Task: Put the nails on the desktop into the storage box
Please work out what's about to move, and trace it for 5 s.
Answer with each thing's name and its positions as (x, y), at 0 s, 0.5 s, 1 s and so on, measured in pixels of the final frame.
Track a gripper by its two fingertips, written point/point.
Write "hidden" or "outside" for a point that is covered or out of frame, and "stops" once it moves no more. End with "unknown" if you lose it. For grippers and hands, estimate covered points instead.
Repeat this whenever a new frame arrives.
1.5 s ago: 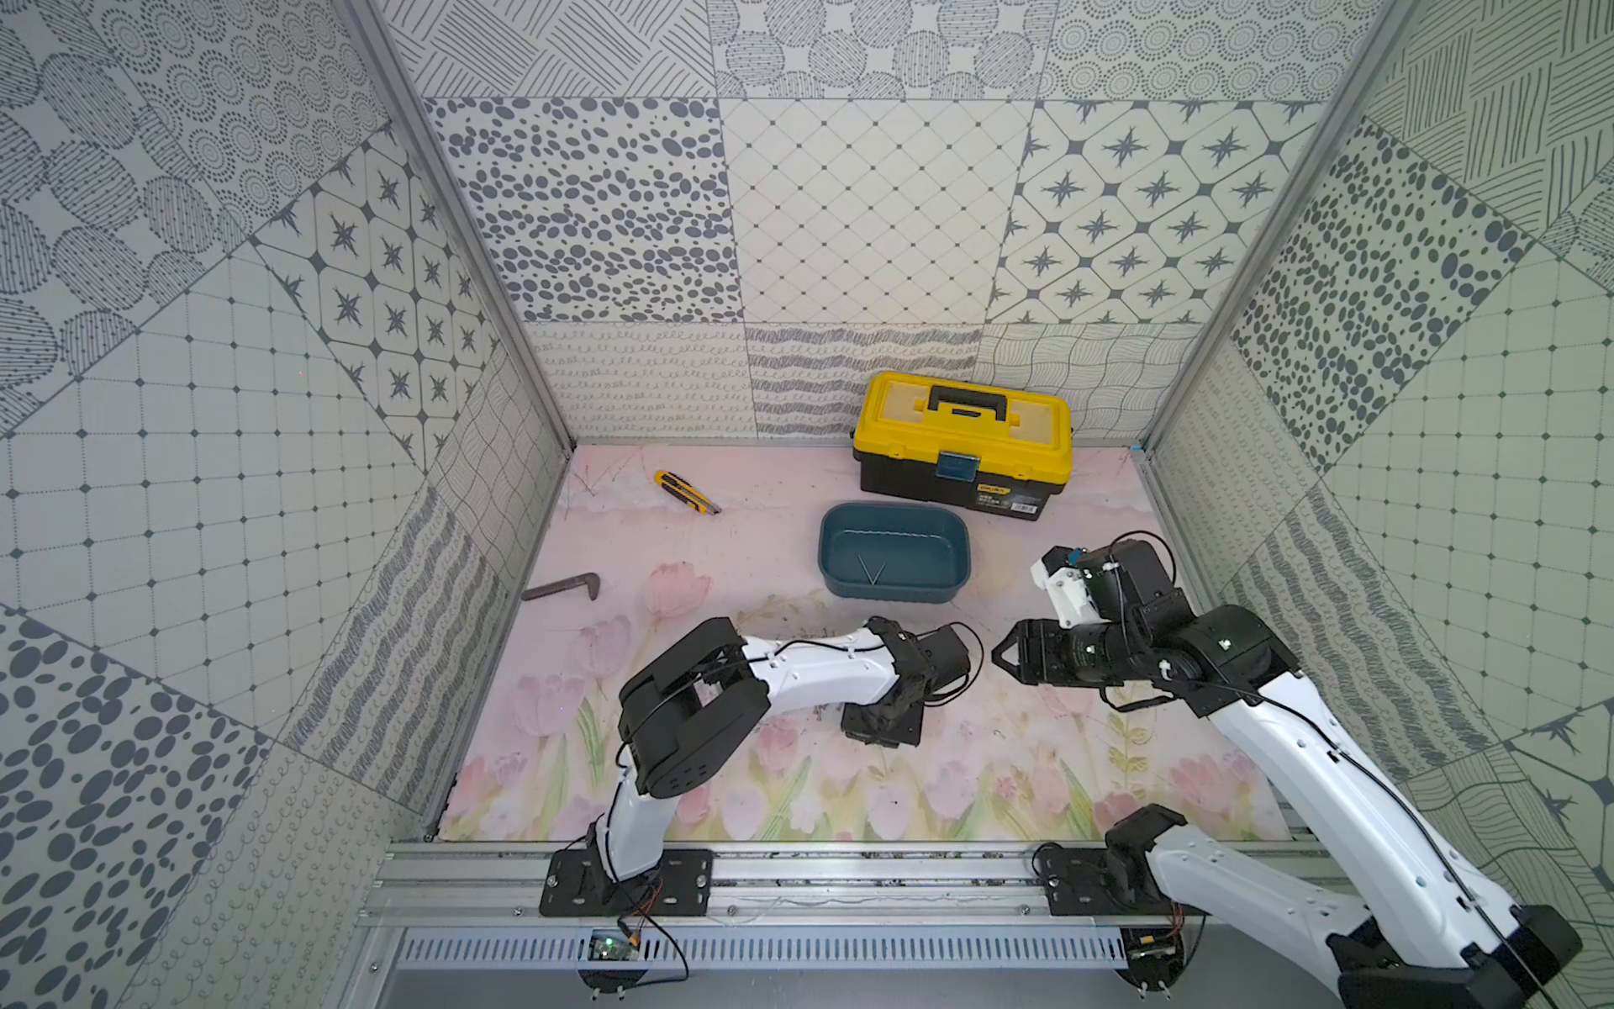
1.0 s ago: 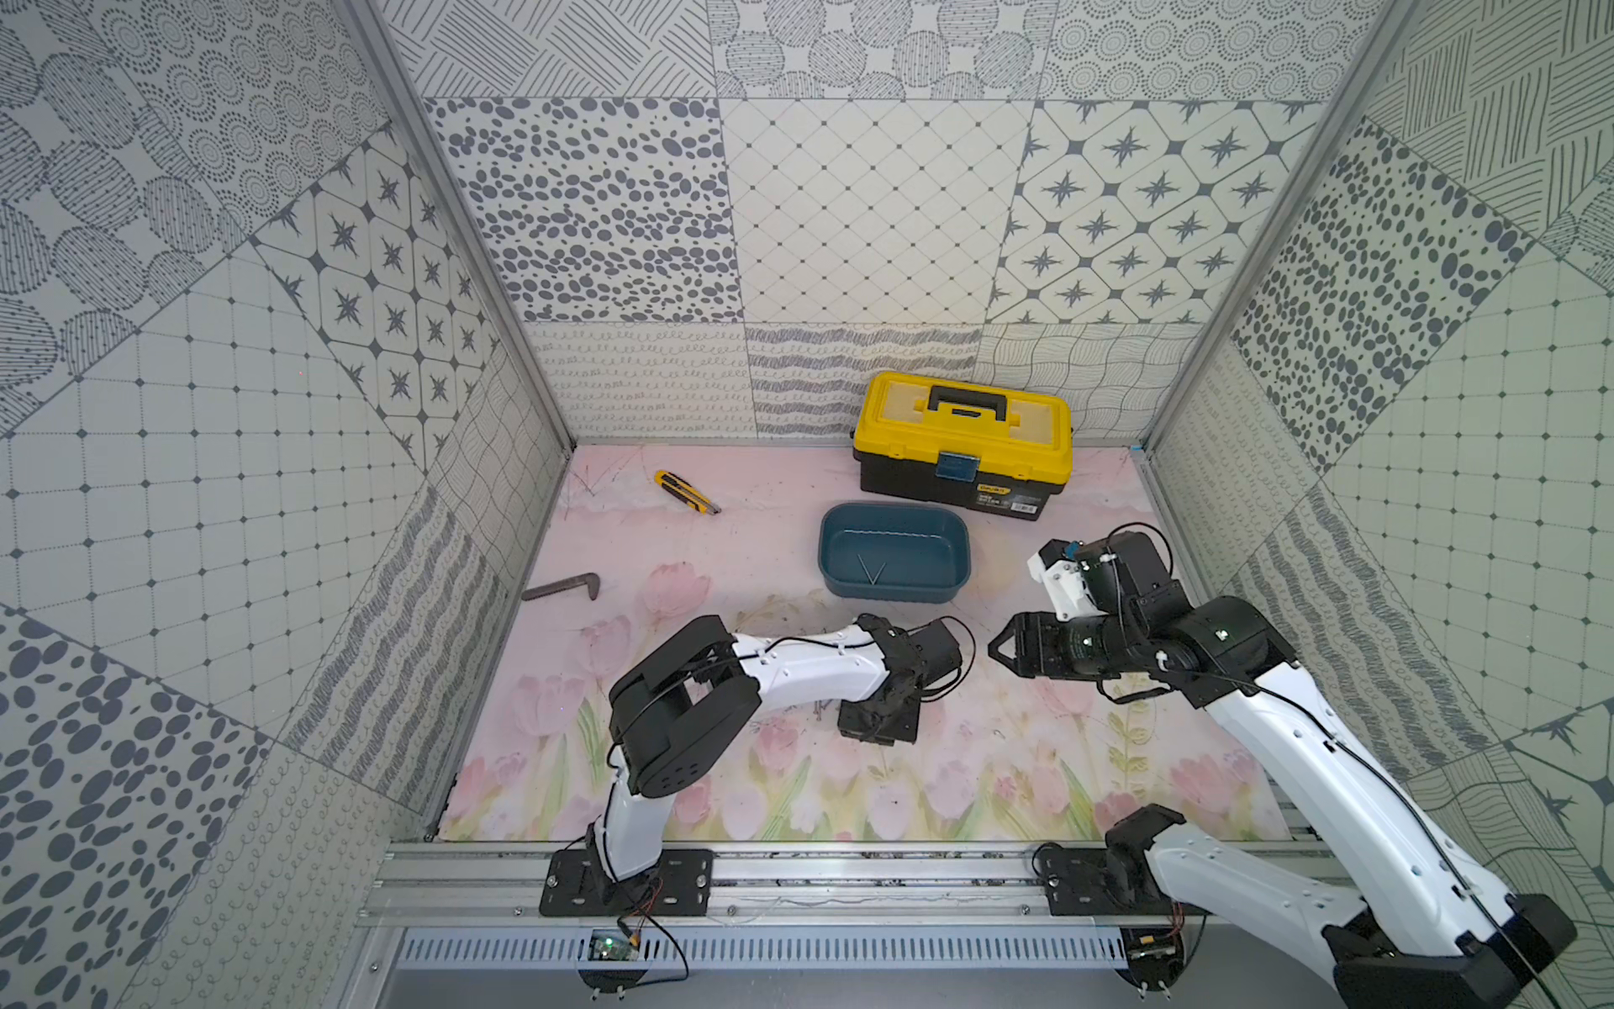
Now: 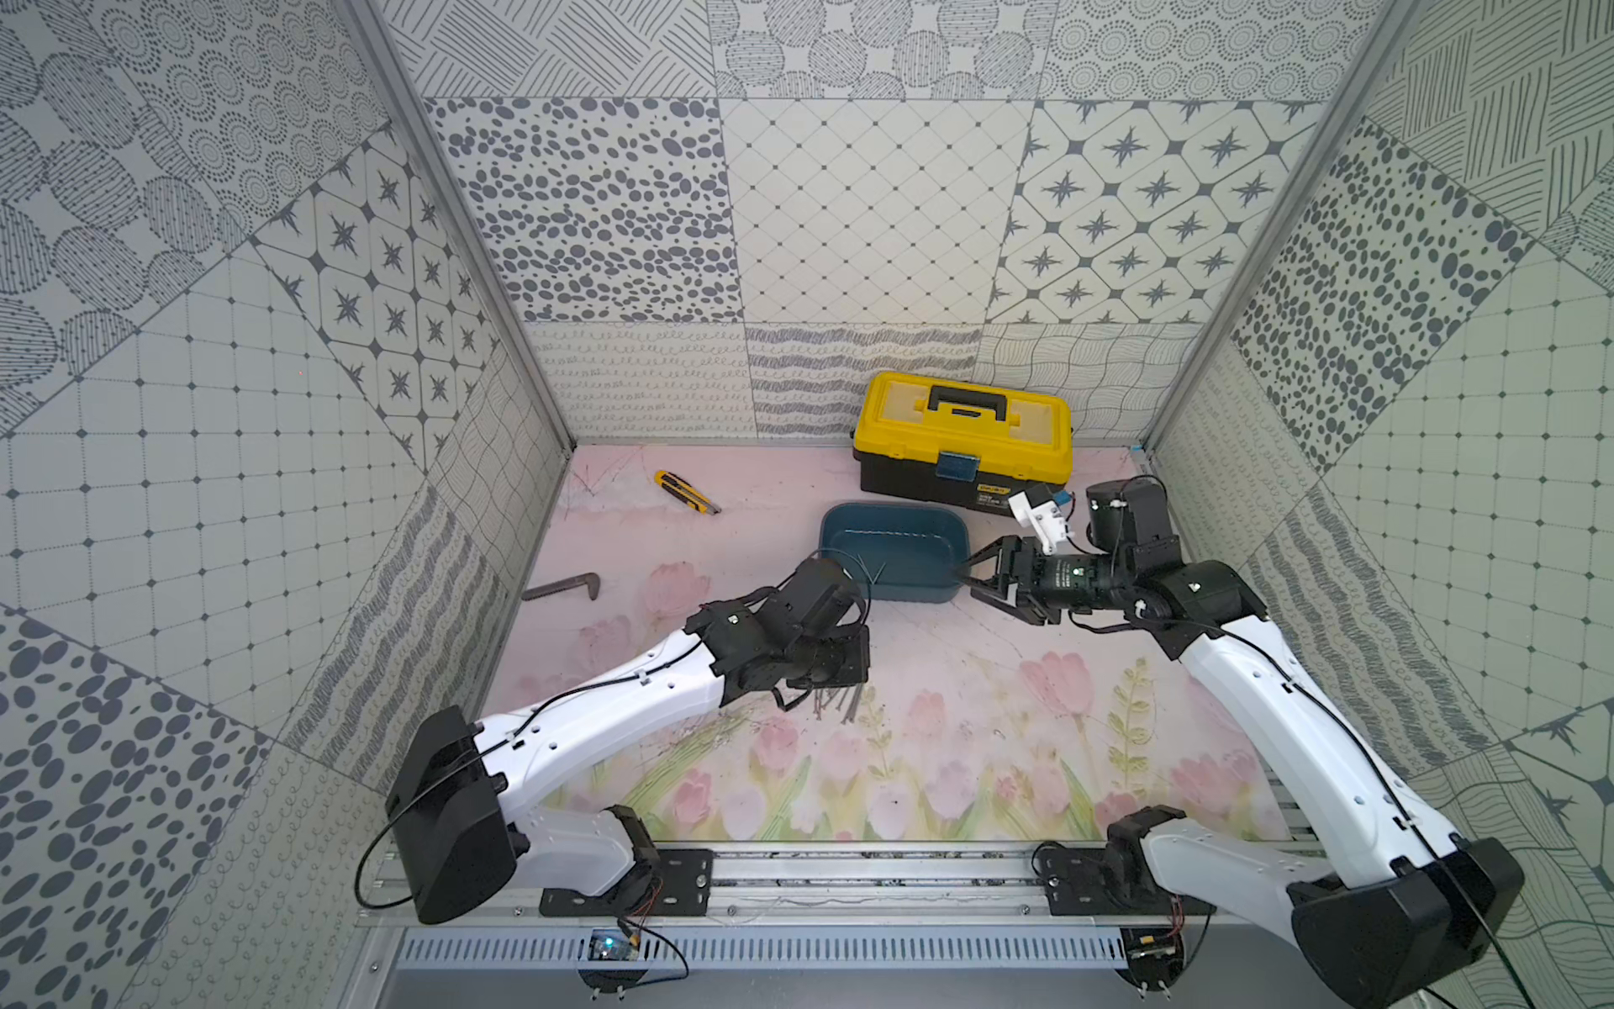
steel nail: hidden hidden hidden (918, 583) (918, 581) (918, 574) (918, 558) (910, 549) (912, 539) (901, 549) (889, 564)
left gripper: (855, 676)/(860, 679) (880, 640)/(883, 644) (905, 604)/(907, 609) (920, 583)/(920, 588) (919, 582)/(919, 589) (918, 575)/(921, 590) (894, 563)/(905, 580) (861, 556)/(876, 574) (835, 577)/(852, 595) (824, 585)/(841, 604) (815, 581)/(834, 601)
right gripper: (963, 563)/(966, 585) (943, 565)/(946, 587) (923, 568)/(927, 589) (909, 571)/(914, 589) (909, 574)/(912, 586) (912, 573)/(912, 581) (915, 560)/(915, 568) (907, 537)/(909, 545) (911, 526)/(916, 532) (899, 535)/(906, 538) (888, 553)/(896, 556)

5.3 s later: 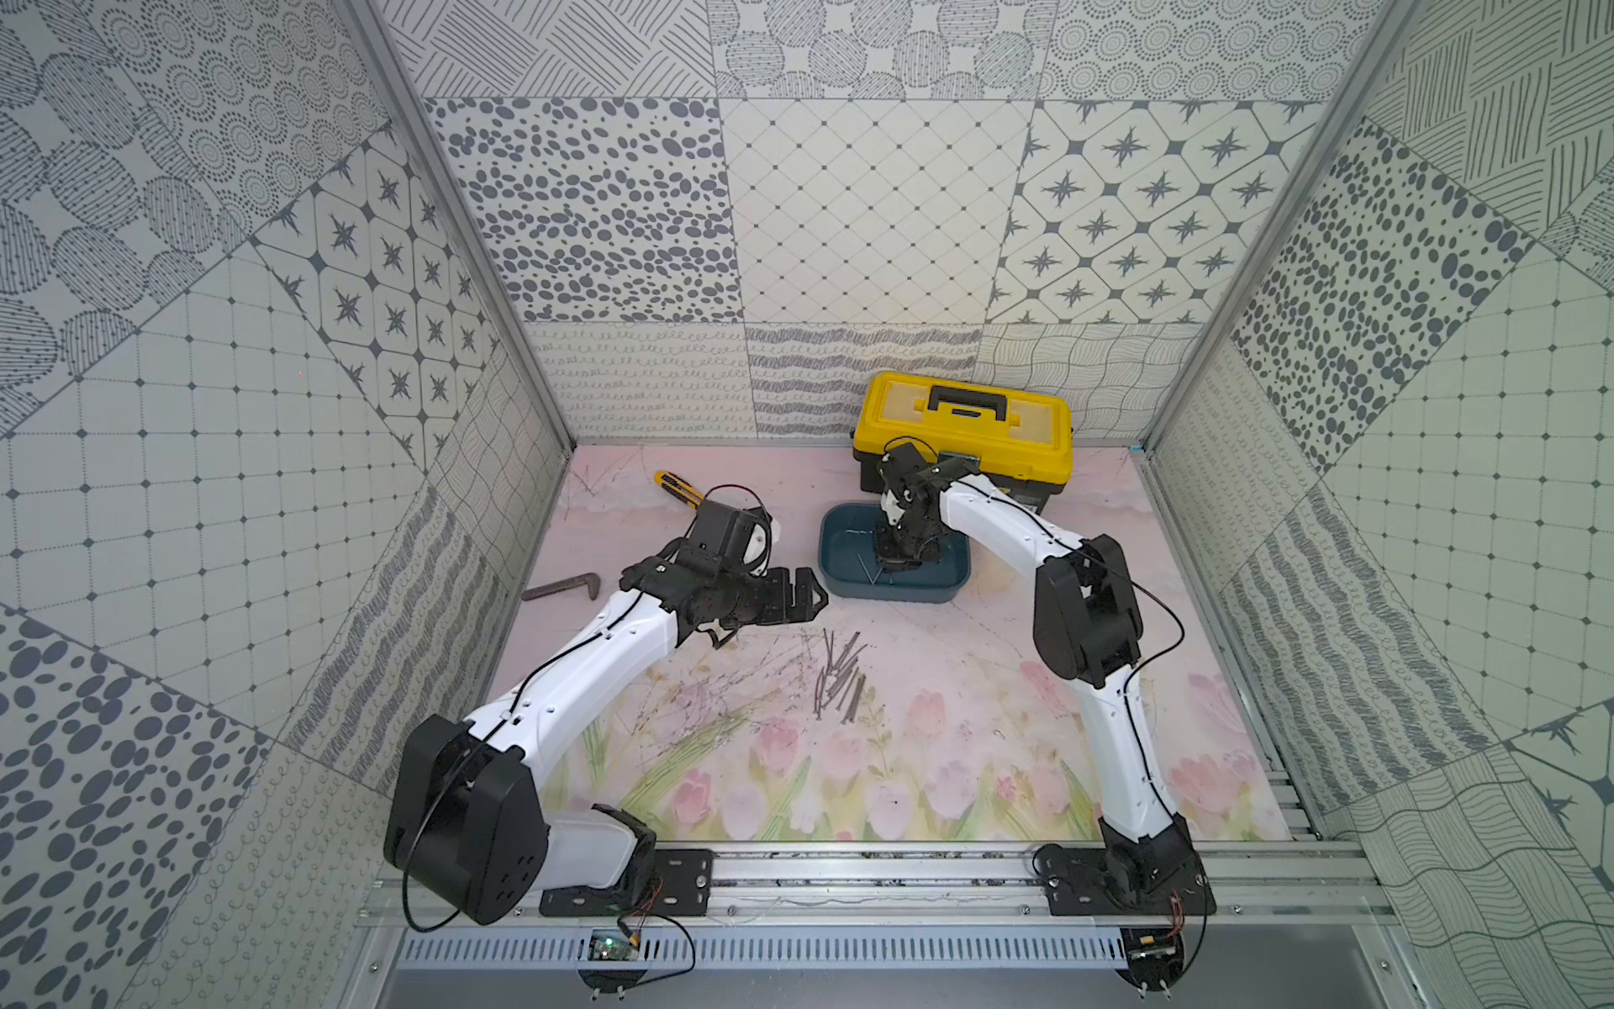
steel nail: (827, 656) (827, 656) (827, 656) (827, 656) (827, 656) (827, 656) (827, 656) (827, 656) (825, 666) (804, 676) (796, 670)
left gripper: (810, 578)/(830, 598) (806, 581)/(826, 605) (801, 593)/(822, 622) (799, 620)/(822, 640) (804, 656)/(830, 651) (810, 641)/(832, 636) (812, 646)/(832, 641) (820, 656)/(832, 653) (820, 674)/(830, 671) (799, 686)/(812, 684) (790, 670)/(801, 670)
right gripper: (883, 565)/(890, 568) (881, 569)/(894, 571) (886, 549)/(903, 551) (900, 539)/(916, 547) (913, 570)/(923, 583) (918, 580)/(928, 593) stops

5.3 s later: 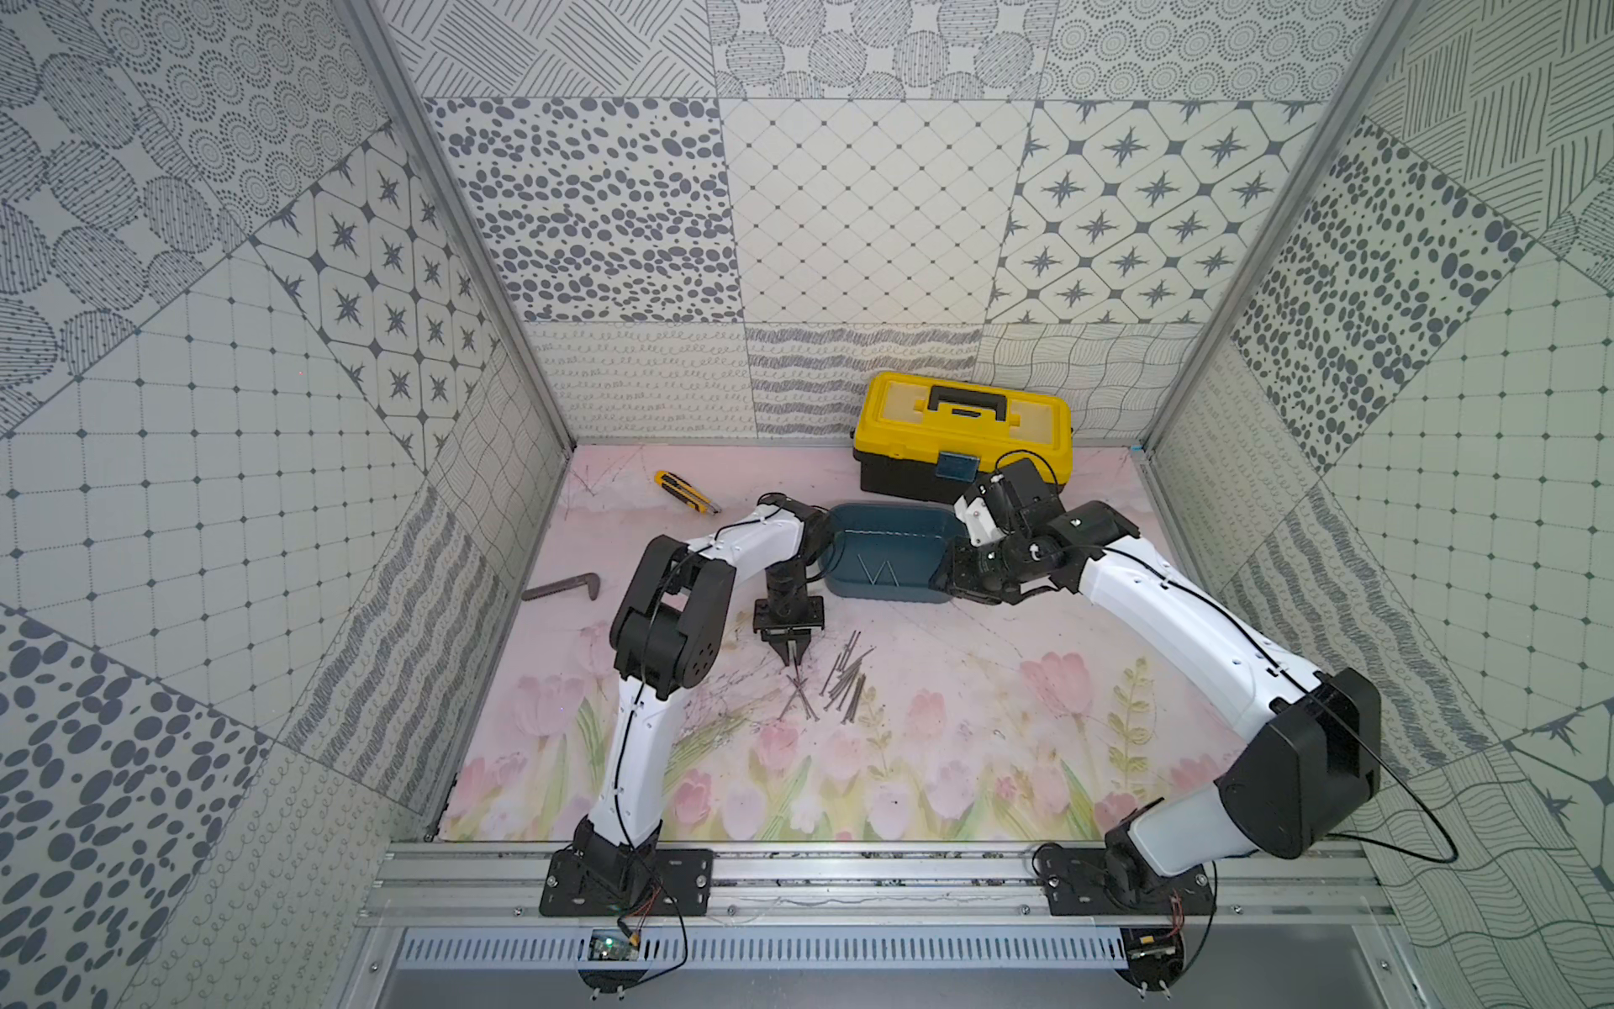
steel nail: (794, 668) (794, 668) (793, 654) (797, 636) (820, 601) (843, 566) (859, 545) (861, 545) (865, 547) stops
left gripper: (787, 666)/(799, 666) (789, 668)/(797, 668) (788, 650)/(796, 650) (791, 629)/(799, 630) (814, 596)/(819, 599) (836, 562)/(840, 568) (852, 542)/(853, 549) stops
right gripper: (931, 580)/(941, 593) (925, 568)/(936, 580) (925, 563)/(936, 576) (921, 560)/(931, 573) (897, 560)/(909, 574) (874, 560)/(886, 575) (860, 560)/(872, 575) (860, 560)/(871, 575) (864, 564)/(870, 576) stops

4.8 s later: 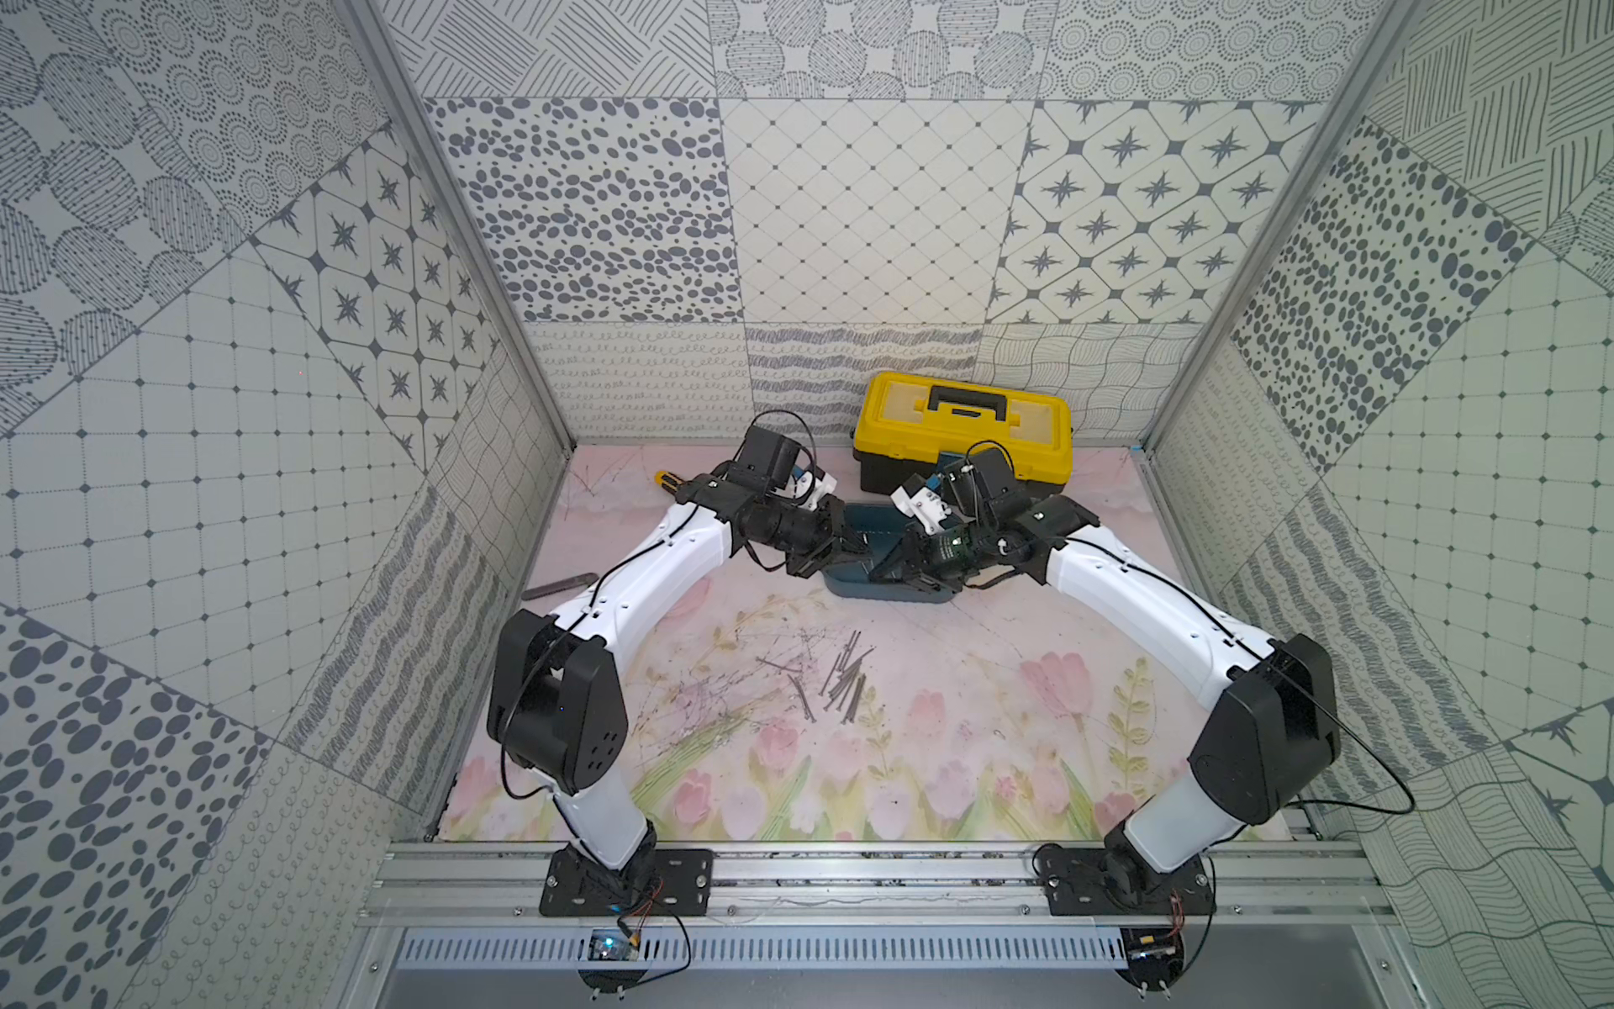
steel nail: (870, 550) (884, 540) (900, 538) (925, 568) (925, 578) (923, 582) (921, 581) hidden hidden hidden hidden
left gripper: (865, 537)/(863, 552) (852, 525)/(840, 562) (834, 523)/(821, 574) (789, 563)/(815, 593) (779, 570)/(807, 598) (777, 566)/(803, 594) (788, 558)/(811, 593) (792, 571)/(809, 610) (787, 597)/(799, 638) (781, 614)/(787, 654) (788, 629)/(783, 657)
right gripper: (870, 570)/(873, 578) (886, 553)/(888, 561) (902, 544)/(905, 550) (923, 563)/(931, 565) (923, 573)/(931, 575) (921, 577)/(937, 581) (931, 525)/(946, 536) (924, 537)/(938, 550) (898, 603)/(914, 614) (871, 613)/(889, 627) (881, 601)/(898, 616)

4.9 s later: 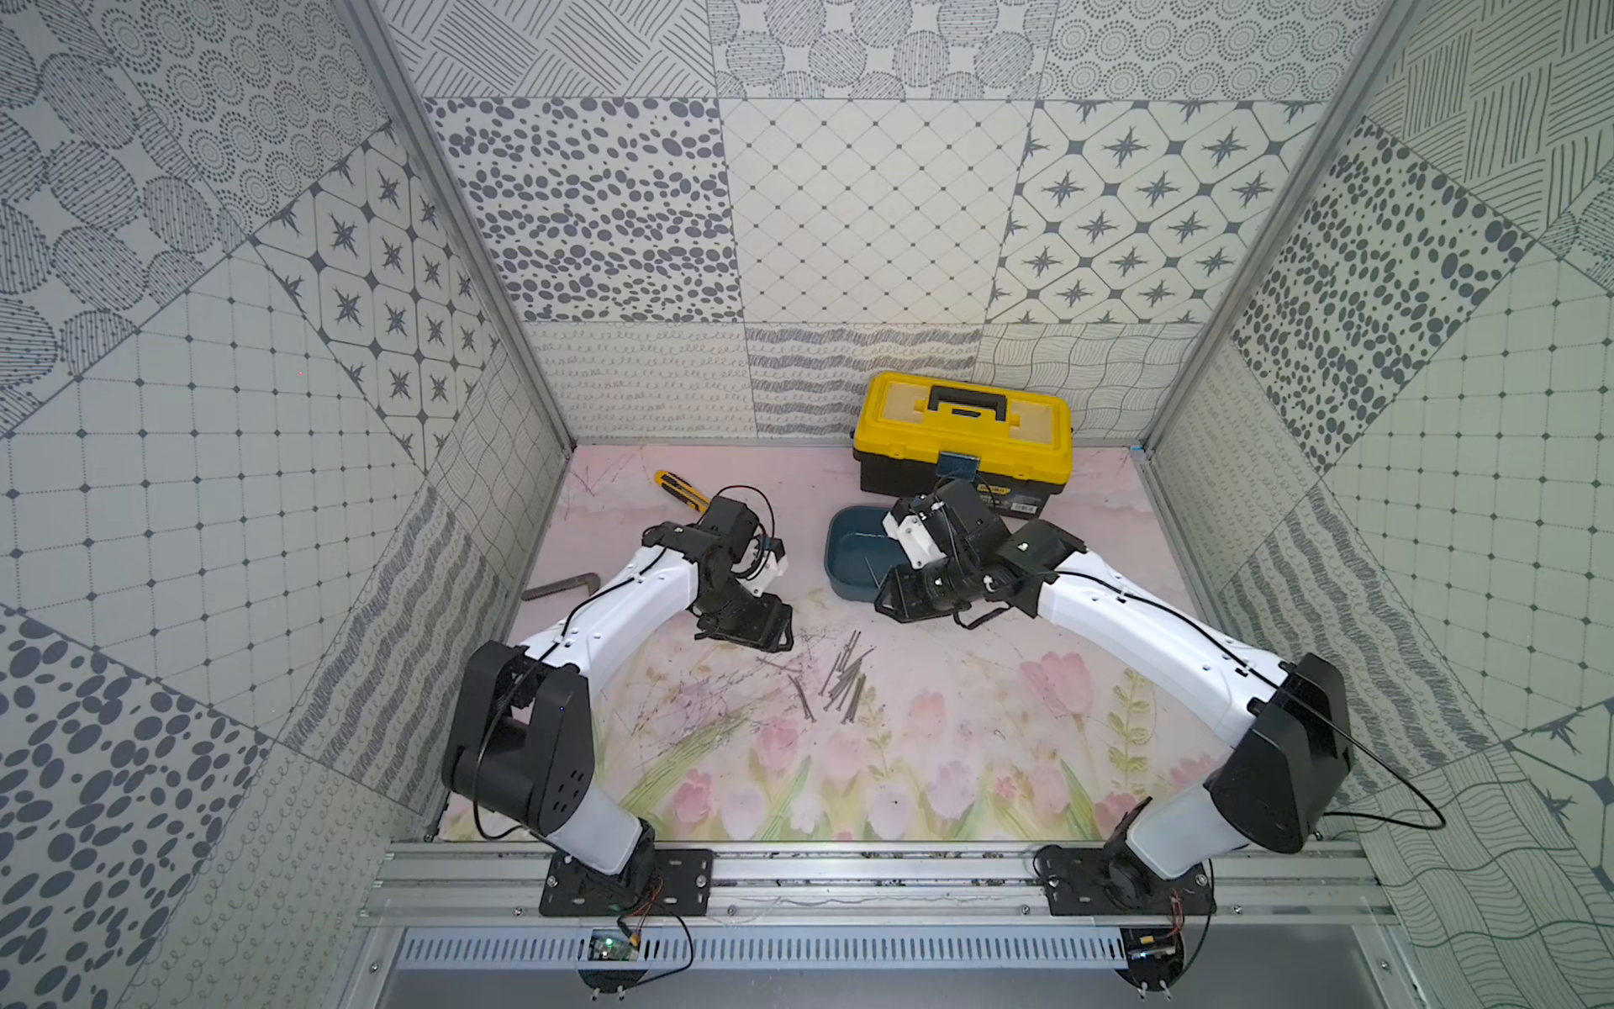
left gripper: (789, 618)/(787, 648) (784, 671)/(769, 691) (777, 671)/(764, 684) (777, 668)/(769, 676) (784, 653)/(777, 660) (791, 638)/(785, 644) (800, 622)/(795, 627) (814, 604)/(810, 610) (827, 598)/(812, 617) (806, 595)/(789, 630) (743, 573)/(768, 602)
right gripper: (875, 605)/(893, 621) (903, 585)/(918, 600) (903, 590)/(918, 605) (908, 588)/(923, 603) (904, 585)/(919, 600) (901, 582)/(916, 597) (894, 577)/(909, 593) (876, 563)/(891, 584) (876, 563)/(895, 584) (878, 612)/(901, 624) (841, 682)/(864, 681)

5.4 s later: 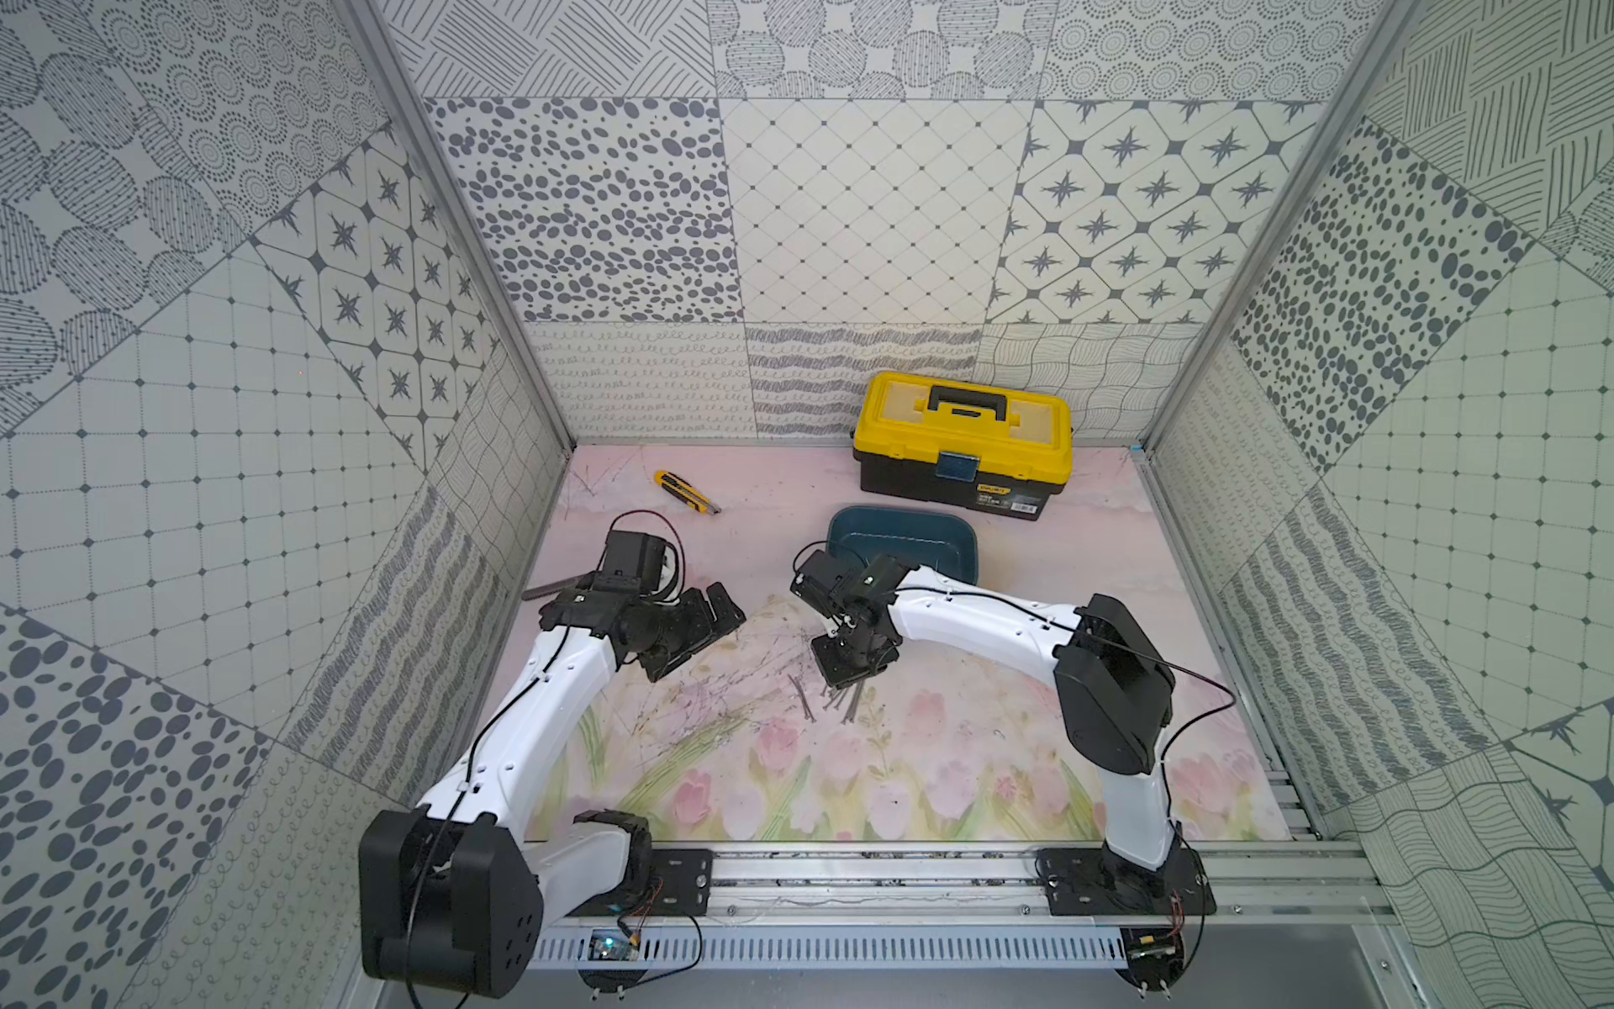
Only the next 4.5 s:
steel nail: (840, 674) (840, 674) (840, 678) (840, 681) (840, 681) (841, 670) (857, 612) (901, 548) (918, 552) (928, 578)
right gripper: (827, 684)/(850, 681) (830, 676)/(850, 674) (830, 678)/(848, 675) (831, 679)/(846, 677) (835, 679)/(842, 679) (836, 667)/(844, 667) (852, 606)/(860, 606) (896, 541)/(904, 541) (913, 547)/(920, 547) (925, 575)/(933, 575)

